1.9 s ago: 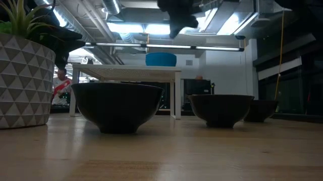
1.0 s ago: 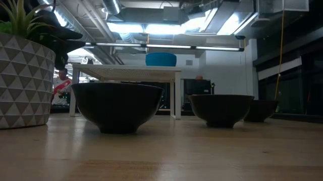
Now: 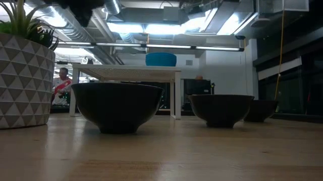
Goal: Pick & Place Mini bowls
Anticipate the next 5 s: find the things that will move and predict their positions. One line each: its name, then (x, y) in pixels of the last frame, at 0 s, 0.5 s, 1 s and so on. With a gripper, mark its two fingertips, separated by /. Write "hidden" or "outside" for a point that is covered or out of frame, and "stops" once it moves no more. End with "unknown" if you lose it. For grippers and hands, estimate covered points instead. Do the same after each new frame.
small blue bowl: hidden hidden hidden hidden hidden hidden (132, 57) (143, 28) (151, 19) (157, 22) (160, 39)
robot's left gripper: (107, 6)/outside (119, 40)/(116, 36) (118, 76)/(115, 74) (113, 99)/(111, 100) (111, 104)/(110, 104) (113, 94)/(113, 94) (128, 46)/(128, 46) (141, 3)/(141, 3) (149, 4)/(149, 3) (156, 14)/(156, 14) (159, 39)/(159, 39)
robot's right gripper: outside outside outside outside outside outside outside outside outside (194, 1)/(195, 4) (192, 7)/(194, 9)

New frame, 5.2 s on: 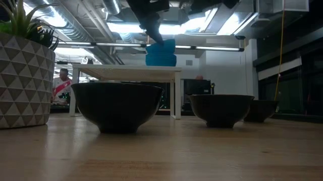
small blue bowl: (161, 48) (161, 47) (161, 48) (160, 48) (160, 49) (159, 50) (159, 51) (159, 52) stops
robot's left gripper: (161, 45)/(161, 45) (161, 44)/(161, 44) (160, 44)/(160, 44) (159, 44)/(160, 45) (158, 44)/(159, 45) (160, 44)/(160, 44) (158, 46)/(158, 46) (158, 47)/(159, 47) (164, 33)/(164, 33) (165, 45)/(165, 45) (164, 46)/(164, 46)

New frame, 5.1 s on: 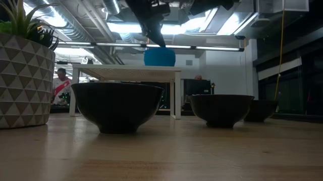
robot's left gripper: (162, 48)/(162, 48) (160, 38)/(160, 38) (154, 12)/(154, 12) (154, 7)/(154, 7) (154, 3)/(154, 3) (151, 0)/(151, 0) (151, 0)/(151, 0) (150, 2)/(150, 2) outside outside outside
robot's right gripper: (191, 13)/(192, 14) (191, 13)/(192, 14) (193, 15)/(194, 17) (215, 30)/(215, 31) (231, 21)/(229, 24) (254, 14)/(250, 18) (264, 29)/(261, 33) (261, 41)/(259, 43) stops

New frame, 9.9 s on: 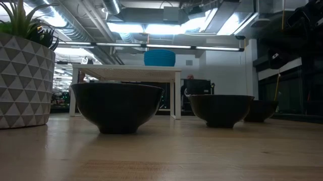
small black bowl: hidden hidden (13, 8) (98, 0) (147, 0) hidden (136, 3) (129, 12) (117, 26) (115, 43) (116, 54)
robot's left gripper: outside outside outside outside outside outside outside (133, 1)/(133, 1) (123, 18)/(123, 18) (122, 36)/(123, 36) (122, 48)/(122, 48)

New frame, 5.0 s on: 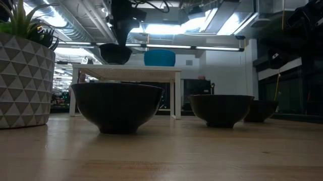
small black bowl: (118, 107) (118, 107) (118, 107) (118, 107) (118, 107) (118, 107) (118, 107) (118, 107) (119, 106) (124, 104) (128, 102)
robot's left gripper: (122, 48)/(122, 48) (123, 53)/(123, 54) (127, 40)/(129, 41) (134, 20)/(136, 20) outside outside outside (109, 39)/(94, 37) (101, 93)/(89, 95) (100, 98)/(95, 99) (103, 94)/(102, 94)

